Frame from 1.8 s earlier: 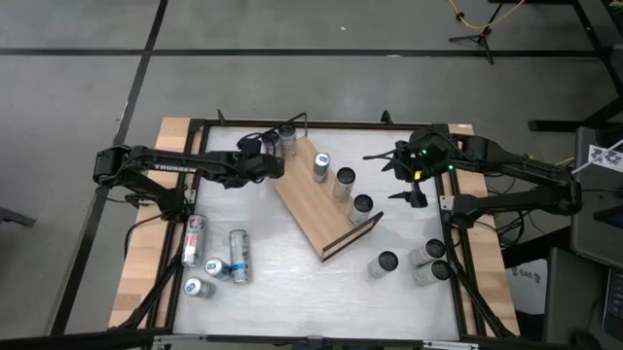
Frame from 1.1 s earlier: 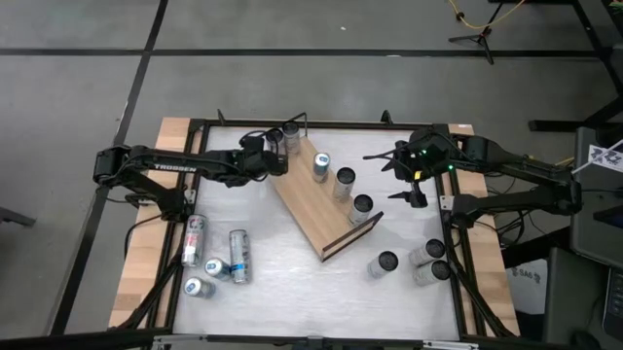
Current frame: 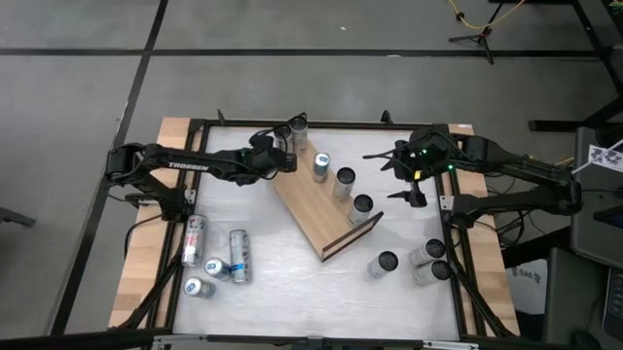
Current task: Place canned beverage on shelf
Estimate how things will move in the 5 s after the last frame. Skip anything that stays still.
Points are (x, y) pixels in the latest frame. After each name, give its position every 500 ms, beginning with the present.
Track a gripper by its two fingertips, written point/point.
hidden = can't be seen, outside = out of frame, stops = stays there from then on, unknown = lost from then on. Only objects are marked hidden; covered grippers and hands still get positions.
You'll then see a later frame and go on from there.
robot's left gripper: (281, 151)/(281, 151) (280, 151)/(280, 151) (282, 172)/(282, 172) (286, 203)/(286, 203) (275, 211)/(275, 211) (276, 205)/(276, 205) (272, 204)/(277, 209) (265, 205)/(276, 213) (264, 206)/(275, 214) (232, 217)/(246, 223) (202, 222)/(219, 228)

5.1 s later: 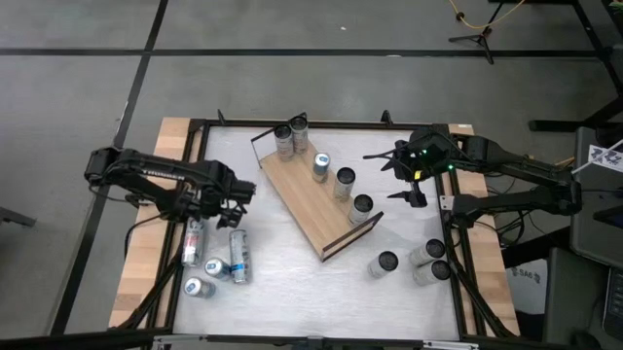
silver can with red markings: (194, 240) (194, 240) (194, 240) (194, 240) (194, 240) (194, 240) (194, 240) (200, 239) (210, 227) (223, 209) (238, 187)
robot's left gripper: (198, 223)/(216, 229) (190, 231)/(208, 238) (185, 233)/(203, 239) (186, 239)/(204, 243) (185, 238)/(202, 242) (186, 240)/(203, 244) (188, 240)/(202, 243) (196, 238)/(210, 241) (204, 229)/(218, 231) (213, 208)/(227, 210) (225, 177)/(238, 179)

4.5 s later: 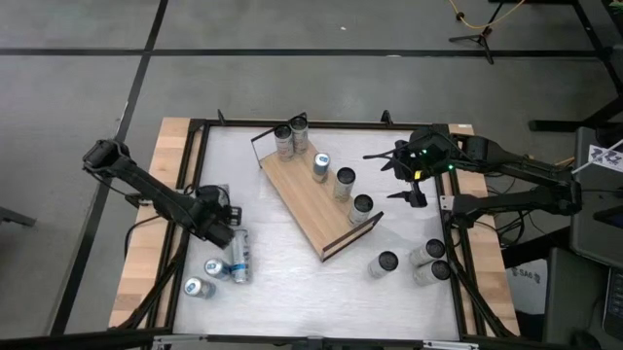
silver can with red markings: (223, 209) (238, 187) (253, 164) (260, 156) (264, 156) stops
robot's left gripper: (213, 208)/(227, 210) (225, 177)/(238, 179) (246, 159)/(260, 163) (260, 157)/(274, 160) (262, 158)/(276, 160) (260, 154)/(274, 156) (262, 154)/(276, 156) (262, 155)/(276, 157) (261, 156)/(280, 159) (260, 156)/(280, 160) (257, 148)/(277, 153)

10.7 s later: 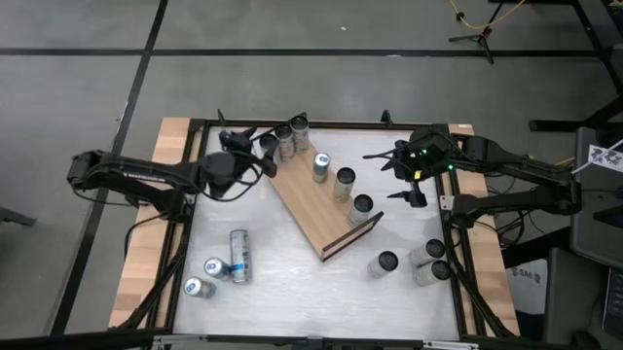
robot's left gripper: (258, 127)/(278, 140) (272, 114)/(285, 132) (267, 119)/(276, 137) (267, 128)/(274, 147) (264, 133)/(271, 151) (264, 134)/(271, 153) (265, 136)/(272, 155) (266, 137)/(273, 155) (264, 137)/(271, 150) (260, 135)/(269, 147) (259, 137)/(269, 147)

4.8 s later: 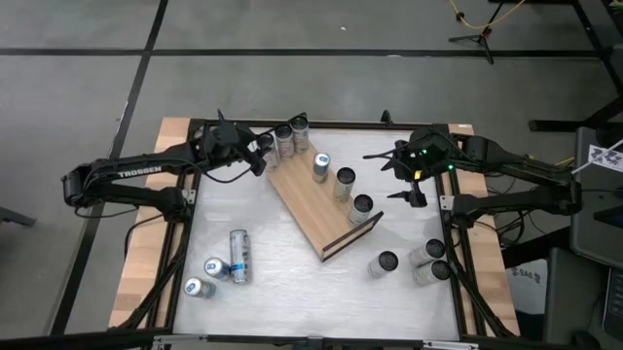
robot's left gripper: (259, 136)/(269, 147) (258, 136)/(268, 146) (258, 135)/(269, 144) (262, 135)/(273, 144) (262, 137)/(274, 146) (261, 136)/(274, 147) (259, 135)/(275, 148) (257, 131)/(272, 144) (265, 148)/(274, 160) (271, 164)/(275, 179) (273, 173)/(274, 193)

